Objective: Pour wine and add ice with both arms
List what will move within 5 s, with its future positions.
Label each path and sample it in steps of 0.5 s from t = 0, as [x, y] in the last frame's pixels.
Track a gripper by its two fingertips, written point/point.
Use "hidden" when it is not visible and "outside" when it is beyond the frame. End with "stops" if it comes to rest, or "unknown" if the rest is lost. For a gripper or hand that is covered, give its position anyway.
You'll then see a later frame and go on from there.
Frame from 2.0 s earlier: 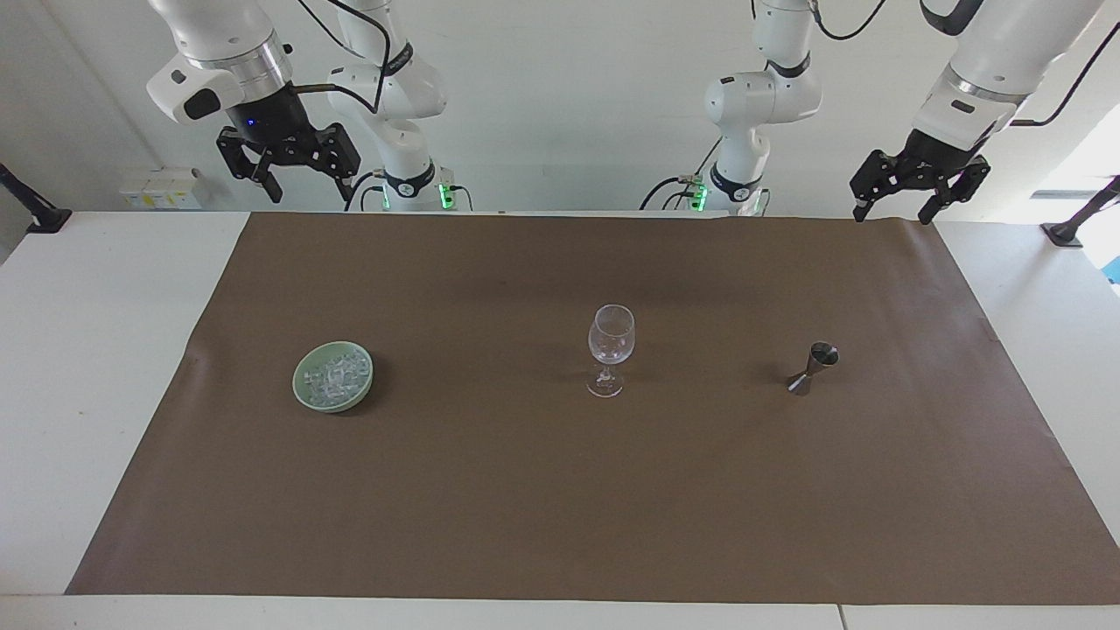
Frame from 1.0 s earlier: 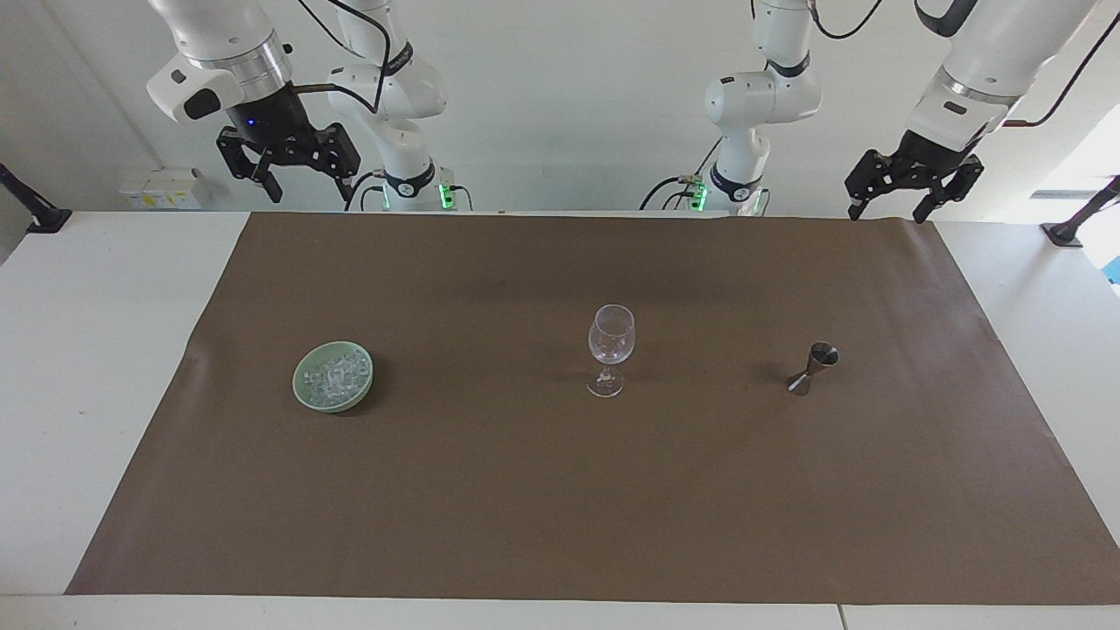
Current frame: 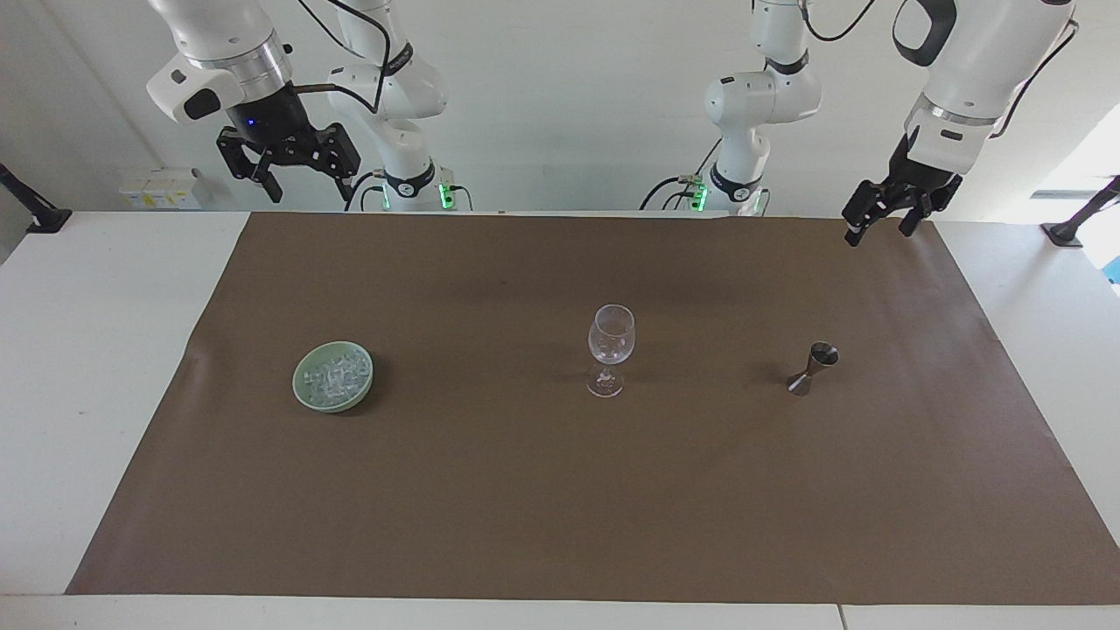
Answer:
robot's left gripper: [854, 241]/[904, 231] [857, 255]/[893, 236] [859, 258]/[875, 234] [858, 264]/[862, 237] [870, 280]/[855, 249] [878, 320]/[842, 286] [878, 338]/[836, 304] [868, 357]/[827, 324] [851, 374]/[809, 342] [836, 383]/[794, 353] [832, 387]/[789, 357]

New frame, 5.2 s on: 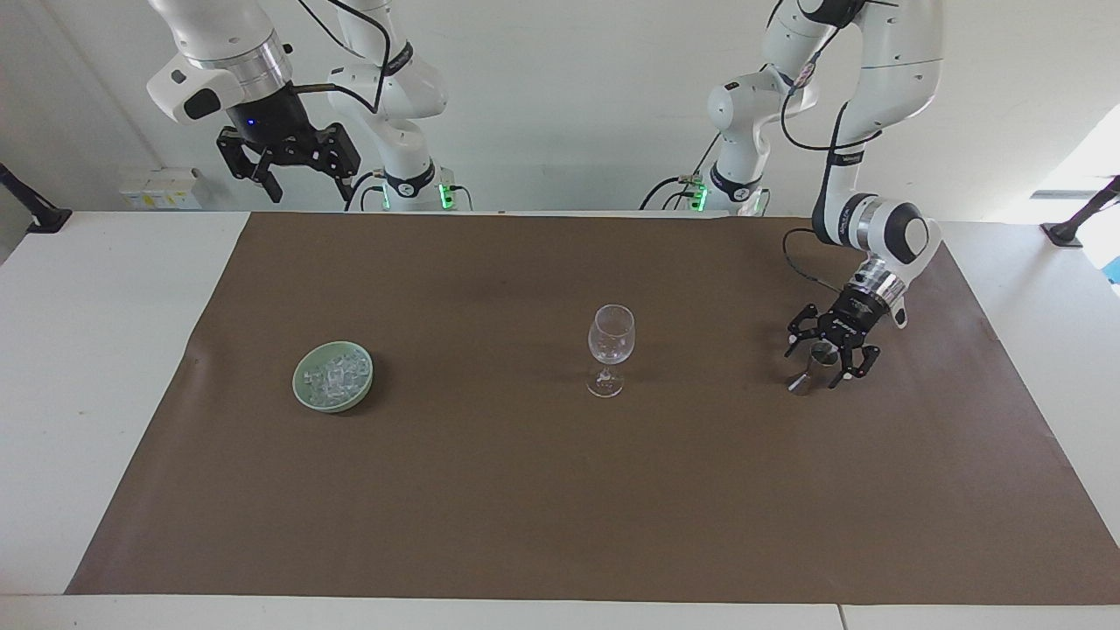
metal jigger: [812, 367] [812, 367] [813, 367] [818, 369] [816, 377] [798, 379] [770, 364] [722, 343] [681, 329] [663, 325] [654, 324]
robot's left gripper: [833, 388]/[790, 359] [822, 388]/[793, 368] [815, 385]/[801, 375] [817, 386]/[807, 379] [821, 401]/[809, 395] [806, 400]/[794, 394] [772, 385]/[760, 378] [720, 362]/[709, 354] [679, 349]/[669, 342] [662, 343]/[654, 337] [650, 340]/[643, 335]

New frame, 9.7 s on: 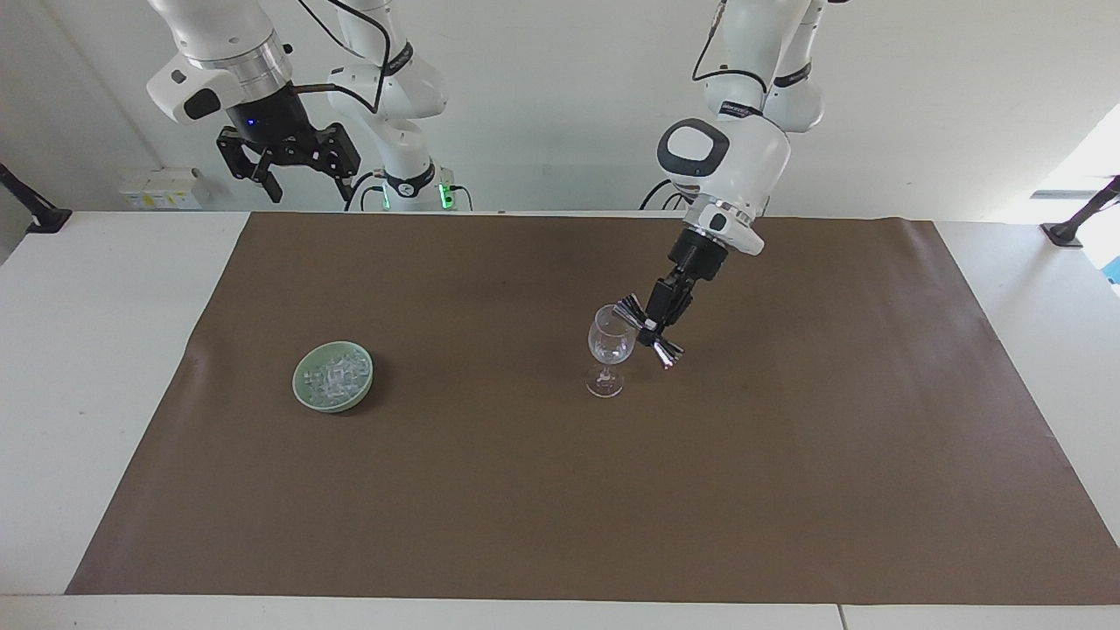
metal jigger: [647, 331] [649, 332] [655, 337] [652, 338] [650, 338] [649, 337] [650, 335] [657, 331] [686, 336] [724, 343] [769, 353]
robot's left gripper: [644, 345]/[648, 345] [646, 345]/[650, 346] [654, 351]/[657, 352] [647, 352]/[651, 353] [647, 351]/[651, 352] [645, 350]/[648, 351] [645, 348]/[648, 350] [651, 345]/[652, 345] [686, 352]/[680, 349] [732, 364]/[722, 359] [771, 374]/[759, 367]

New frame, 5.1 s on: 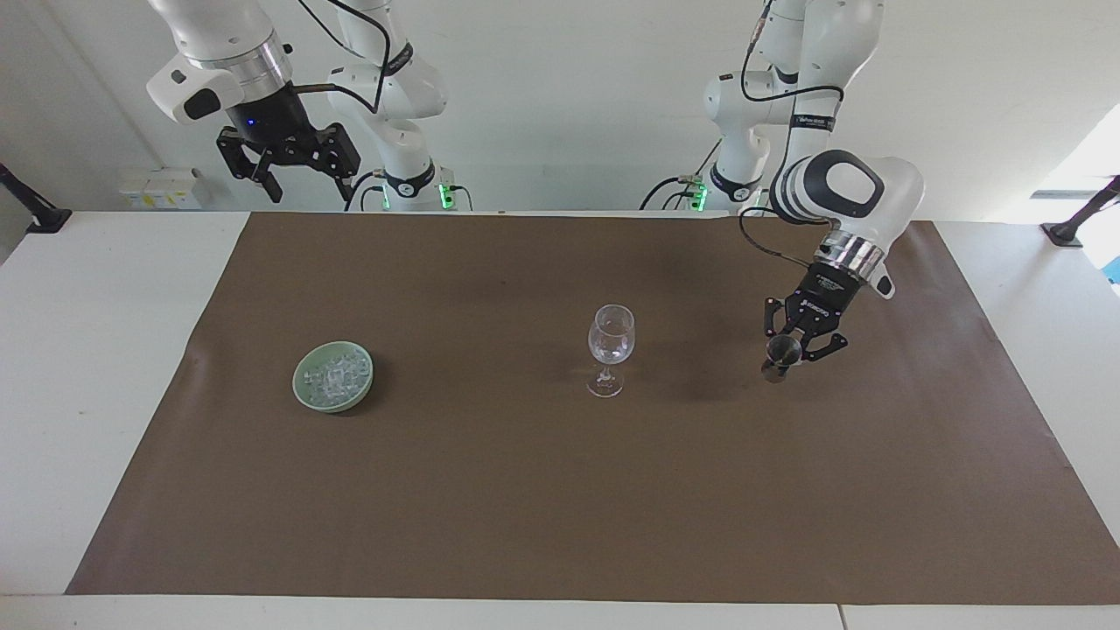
metal jigger: [781, 355] [811, 359] [804, 360] [819, 359] stops
robot's left gripper: [783, 376]/[771, 370] [809, 380]/[798, 372] [799, 380]/[790, 371] [818, 379]/[809, 371] [816, 376]/[807, 368] [813, 376]/[802, 366] [834, 384]/[796, 351] [862, 379]/[823, 347] [898, 350]/[865, 323] [927, 313]/[909, 293] [943, 294]/[946, 279]
robot's right gripper: [281, 198]/[347, 197] [281, 198]/[347, 197] [281, 198]/[347, 197] [281, 198]/[347, 197] [281, 198]/[347, 196] [270, 248]/[333, 249] [284, 301]/[342, 303] [298, 348]/[351, 349] [317, 373]/[360, 373] [320, 378]/[354, 377] [326, 374]/[341, 373]

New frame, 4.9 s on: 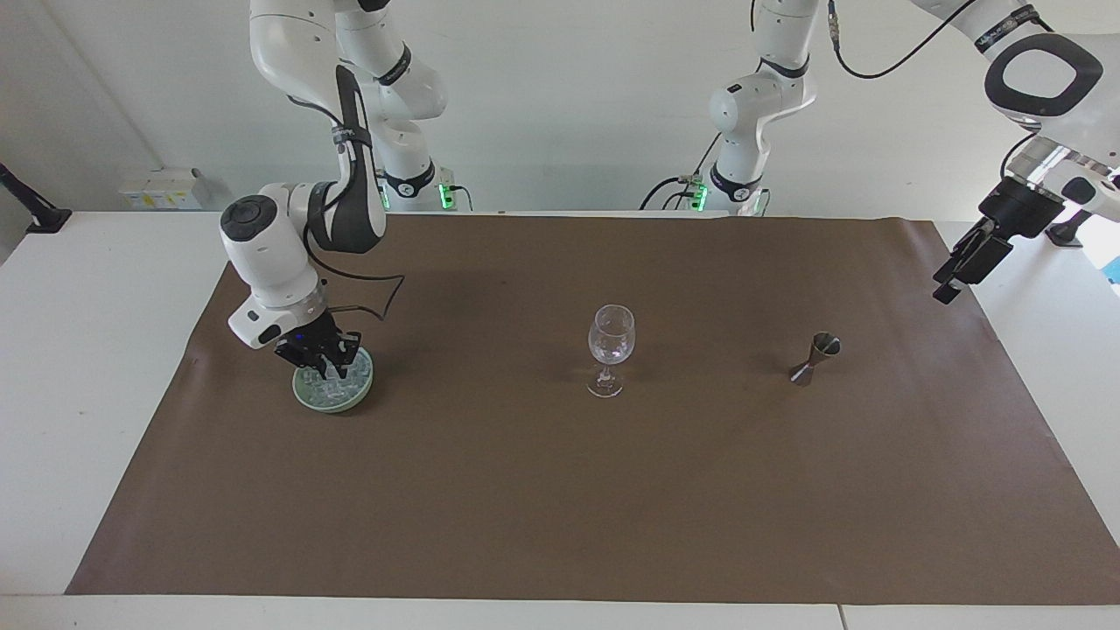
clear ice cube: [334, 373] [365, 344] [465, 317] [565, 294] [603, 291] [609, 297] [611, 297] [611, 345] stops
robot's left gripper: [944, 298]/[941, 281] [920, 285]/[952, 276] [875, 262]/[930, 261] [855, 223]/[914, 226] stops
robot's right gripper: [329, 377]/[343, 376] [337, 349]/[353, 347] [454, 325]/[471, 323] [570, 294]/[586, 289] [600, 301]/[615, 297] [606, 304]/[623, 299] [606, 304]/[624, 298] [601, 304]/[627, 296] [562, 293]/[607, 282] [432, 225]/[488, 219] [315, 180]/[377, 183]

